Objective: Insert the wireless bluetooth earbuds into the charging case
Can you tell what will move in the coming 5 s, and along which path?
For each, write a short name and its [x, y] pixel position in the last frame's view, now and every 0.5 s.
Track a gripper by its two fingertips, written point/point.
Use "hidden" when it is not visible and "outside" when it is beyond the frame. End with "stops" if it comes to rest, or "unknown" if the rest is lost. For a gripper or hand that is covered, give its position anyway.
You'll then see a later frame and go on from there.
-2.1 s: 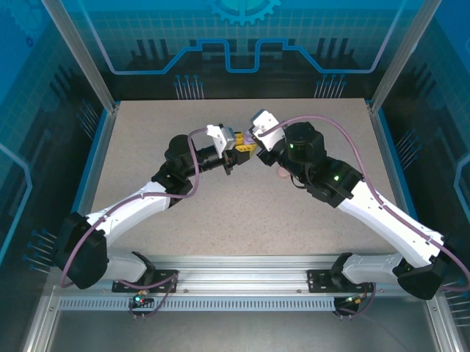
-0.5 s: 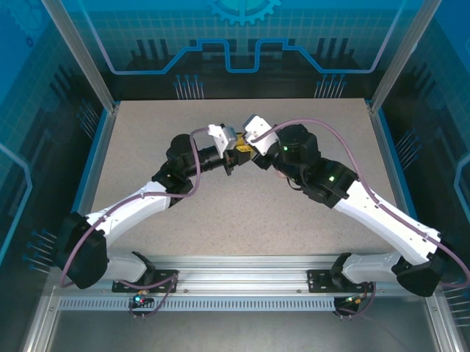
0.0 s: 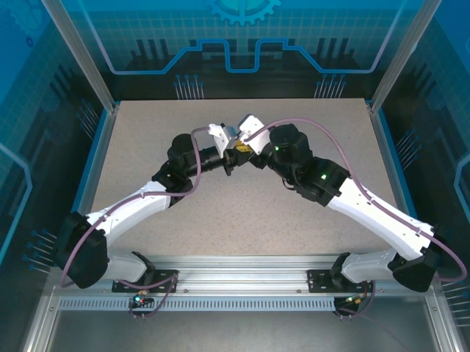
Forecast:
robot's right gripper: [249, 133]/[250, 132] [264, 125]/[265, 125] [258, 129]/[258, 129] [256, 128]/[257, 128] [255, 126]/[255, 126] [251, 128]/[251, 128] [249, 131]/[252, 127] [240, 116]/[255, 106] [256, 110]/[270, 106] [260, 119]/[275, 119] [257, 121]/[271, 123]

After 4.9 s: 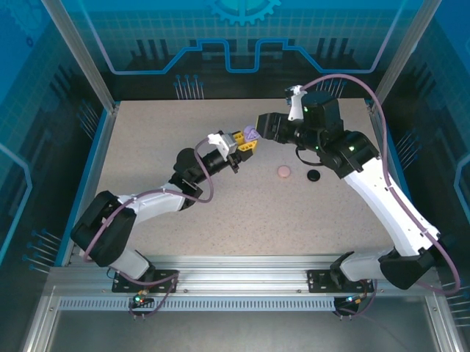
robot's right gripper: [260, 121]/[274, 122] [252, 126]/[265, 125] [247, 130]/[259, 128] [246, 129]/[253, 128] [245, 130]/[251, 129] [248, 129]/[250, 129] [252, 127]/[253, 127] [254, 124]/[254, 124] [252, 128]/[252, 128] [248, 135]/[248, 135] [252, 127]/[252, 127]

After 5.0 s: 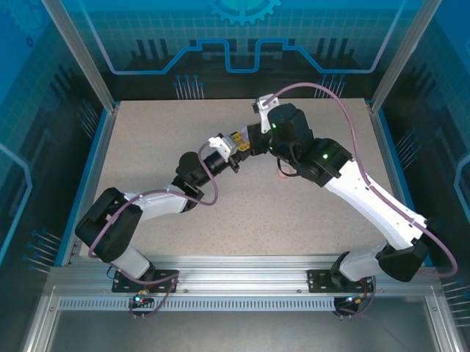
purple charging case: [248, 133] [248, 133] [248, 134] [248, 134] [248, 134] [248, 133] [247, 132] [247, 131] [241, 132] [235, 132] [233, 131]
purple earbud: hidden hidden hidden hidden [251, 133] hidden hidden [274, 202] [272, 205] stops
robot's left gripper: [249, 135]/[253, 139] [249, 135]/[253, 139] [249, 135]/[253, 140] [249, 136]/[253, 140] [249, 136]/[253, 140] [249, 136]/[253, 140] [249, 136]/[253, 140] [246, 133]/[250, 137] [239, 134]/[243, 137] [235, 133]/[240, 136] [233, 133]/[237, 137]
robot's right gripper: [252, 127]/[252, 127] [253, 132]/[253, 132] [251, 135]/[251, 135] [253, 138]/[253, 138] [253, 138]/[253, 138] [251, 137]/[251, 137] [257, 134]/[257, 134] [284, 138]/[290, 138] [274, 182]/[289, 184] [269, 202]/[278, 205] [268, 203]/[276, 205]

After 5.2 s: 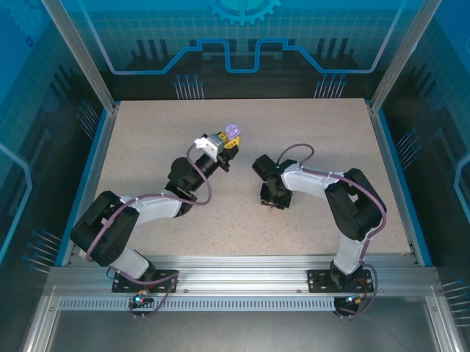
purple charging case: [232, 131] [232, 131] [232, 131] [232, 131] [234, 132] [239, 133] [245, 134] [250, 135] stops
robot's left gripper: [233, 133]/[237, 136] [233, 133]/[237, 136] [233, 133]/[237, 136] [233, 133]/[237, 136] [234, 134]/[238, 137] [244, 136]/[247, 141] [252, 137]/[254, 142] stops
robot's right gripper: [269, 204]/[276, 205] [269, 204]/[275, 206] [268, 204]/[274, 206] [269, 205]/[272, 206] [272, 200]/[273, 200] [280, 133]/[281, 133] [266, 116]/[267, 115] [249, 125]/[250, 124] [251, 128]/[252, 127] [252, 129]/[253, 129] [250, 133]/[250, 133]

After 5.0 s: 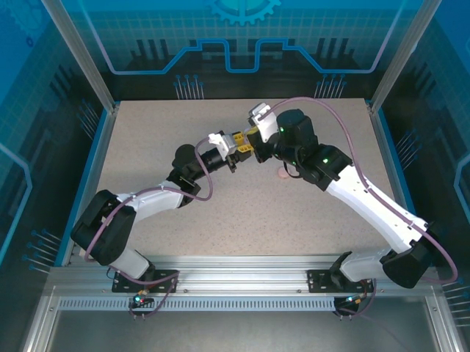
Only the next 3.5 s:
purple charging case: [250, 136] hidden [253, 134] [249, 134] [245, 133] hidden [242, 176] [242, 176]
robot's left gripper: [252, 137]/[255, 142] [253, 136]/[255, 141] [253, 136]/[256, 141] [254, 138]/[257, 142] [244, 128]/[248, 130] [241, 174]/[245, 173] [217, 170]/[236, 166] [151, 167]/[177, 166]
robot's right gripper: [250, 133]/[250, 133] [240, 137]/[251, 129] [255, 92]/[269, 90] [250, 128]/[260, 126] [288, 142]/[304, 146] [312, 161]/[333, 170] [322, 153]/[349, 164] [321, 173]/[347, 177]

